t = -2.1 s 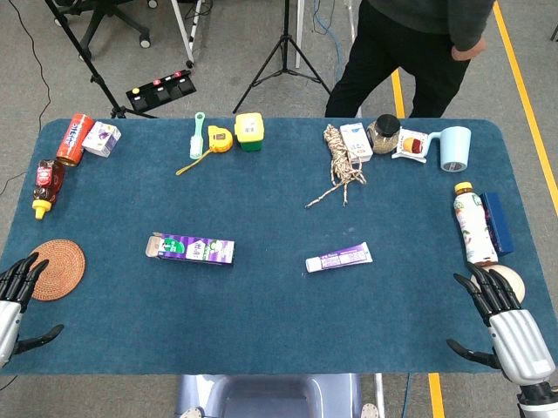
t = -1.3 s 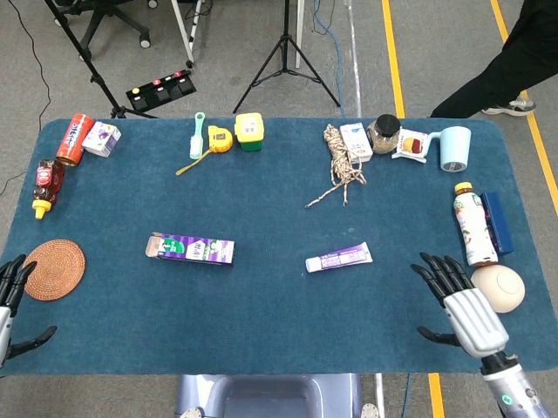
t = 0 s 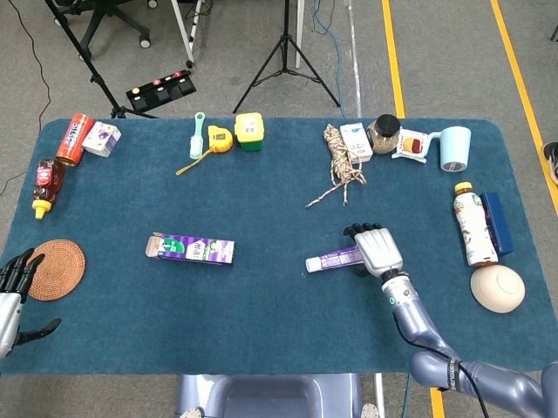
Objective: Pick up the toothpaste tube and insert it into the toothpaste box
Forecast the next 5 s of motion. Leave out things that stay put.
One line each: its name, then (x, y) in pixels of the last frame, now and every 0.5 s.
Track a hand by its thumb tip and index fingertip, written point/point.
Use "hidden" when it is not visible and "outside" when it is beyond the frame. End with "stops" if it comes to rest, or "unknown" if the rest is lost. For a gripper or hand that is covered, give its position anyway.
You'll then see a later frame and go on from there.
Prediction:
purple toothpaste tube with white cap: (339, 258) (339, 258) (338, 257) (336, 256) (340, 254) (363, 248) (383, 243) stops
purple toothpaste box: (191, 248) (191, 248) (191, 248) (191, 248) (191, 248) (191, 248) (191, 248) (191, 248) (191, 250) (203, 265) (217, 278)
left robot hand: (60, 320)/(44, 254) (59, 320)/(43, 254) (58, 319)/(41, 253) (59, 317)/(42, 251) (72, 309)/(63, 244) (120, 286)/(134, 226) (160, 273)/(184, 219) (160, 271)/(181, 218) (156, 287)/(177, 235) (160, 310)/(185, 256) (168, 317)/(197, 262)
right robot hand: (355, 273)/(344, 233) (347, 271)/(338, 238) (343, 269)/(337, 243) (341, 267)/(336, 245) (346, 264)/(342, 243) (368, 257)/(366, 238) (388, 253)/(386, 233) stops

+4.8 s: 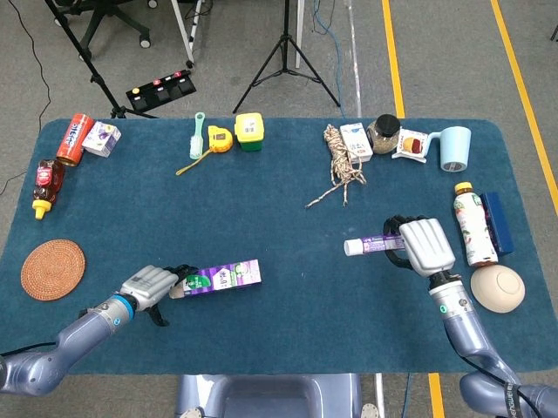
purple toothpaste box: (216, 279) (218, 278) (218, 278) (219, 279) (228, 288) (230, 291) (230, 291) (230, 291) (222, 280) (212, 275) (206, 273)
left robot hand: (167, 324)/(197, 270) (169, 306)/(197, 250) (166, 302)/(194, 250) (163, 316)/(194, 265) (170, 337)/(205, 285) (179, 331)/(212, 286) (208, 344)/(246, 307) (236, 345)/(275, 310) (235, 321)/(269, 284) (208, 300)/(240, 260) (186, 283)/(222, 245)
right robot hand: (386, 252)/(385, 233) (387, 253)/(386, 233) (386, 253)/(385, 234) (385, 253)/(385, 234) (385, 253)/(383, 235) (385, 253)/(383, 235) (391, 251)/(391, 234) (396, 250)/(396, 232) (394, 250)/(394, 232) (389, 251)/(388, 233) (385, 252)/(385, 234)

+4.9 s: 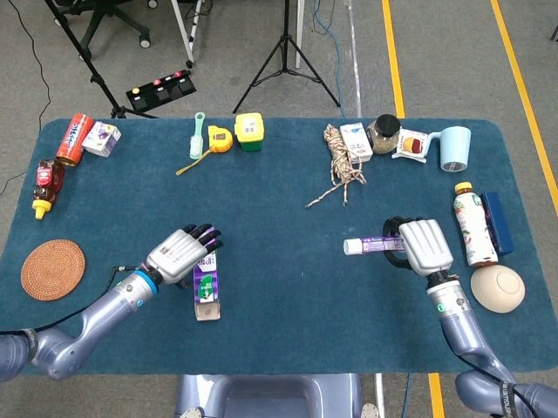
purple toothpaste tube with white cap: (382, 244) (385, 243) (390, 241) (394, 240) (394, 241) (389, 245) (371, 254) (353, 263) (342, 261) (335, 256) (330, 258)
purple toothpaste box: (206, 273) (206, 273) (206, 273) (202, 274) (196, 270) (194, 257) (214, 253) (243, 255) (251, 251) (259, 249) (264, 247)
left robot hand: (186, 286)/(222, 244) (187, 268)/(221, 249) (196, 277)/(233, 258) (196, 281)/(231, 263) (185, 274)/(216, 255) (179, 263)/(208, 236) (198, 264)/(222, 229) (227, 268)/(247, 233) (237, 264)/(253, 233) (247, 262)/(261, 232) (253, 261)/(268, 229)
right robot hand: (385, 253)/(385, 234) (387, 252)/(387, 233) (393, 250)/(393, 231) (397, 249)/(397, 230) (398, 249)/(398, 231) (392, 253)/(392, 235) (376, 263)/(374, 244) (359, 272)/(356, 251) (348, 270)/(344, 249) (341, 266)/(338, 245) (336, 267)/(333, 246)

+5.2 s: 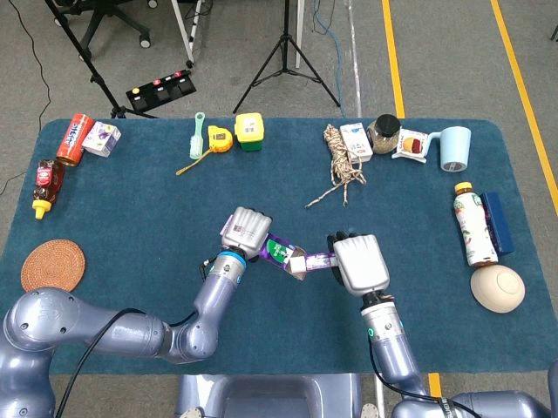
purple toothpaste box: (264, 246) (267, 249) (273, 251) (277, 253) (284, 253) (291, 254) (293, 253) (295, 248) (275, 236) (247, 232) (245, 234)
left robot hand: (255, 260)/(269, 227) (257, 263)/(272, 229) (261, 266)/(275, 231) (268, 268)/(278, 233) (276, 270)/(284, 234) (283, 272)/(289, 235) (288, 272)/(293, 235) (286, 266)/(290, 229) (263, 255)/(268, 218) (235, 248)/(242, 212) (234, 251)/(244, 209)
right robot hand: (334, 269)/(330, 248) (334, 269)/(330, 247) (334, 270)/(329, 244) (334, 271)/(330, 243) (330, 271)/(325, 244) (323, 272)/(318, 244) (318, 270)/(313, 234) (323, 262)/(318, 219) (364, 245)/(357, 196) (432, 226)/(432, 172) (456, 227)/(463, 172)

